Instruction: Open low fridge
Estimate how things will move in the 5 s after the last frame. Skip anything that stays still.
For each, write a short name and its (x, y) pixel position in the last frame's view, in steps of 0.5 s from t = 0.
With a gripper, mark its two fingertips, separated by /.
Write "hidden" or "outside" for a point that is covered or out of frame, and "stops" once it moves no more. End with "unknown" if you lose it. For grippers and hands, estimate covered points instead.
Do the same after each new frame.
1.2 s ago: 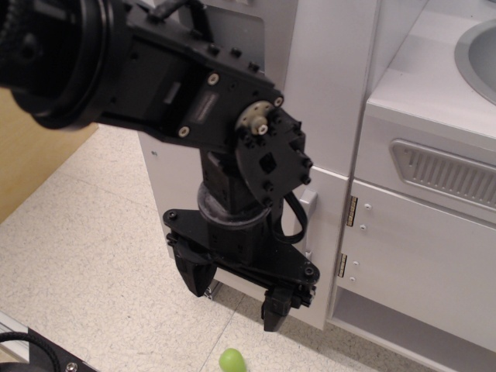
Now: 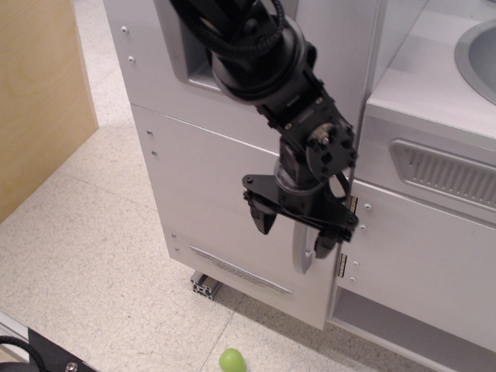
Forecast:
white lower fridge door: (243, 221) (243, 221) (243, 221) (232, 232) (224, 239) (224, 239) (224, 239) (208, 248) (165, 261) (143, 259) (120, 256)
black robot gripper: (265, 234)/(320, 258) (264, 220)/(310, 239) (287, 230)/(304, 238) (258, 253)/(275, 261) (215, 243)/(253, 270) (246, 235)/(289, 261) (277, 226)/(325, 252) (258, 248)/(308, 274) (198, 269)/(243, 301) (160, 265)/(203, 298) (121, 261)/(162, 294)

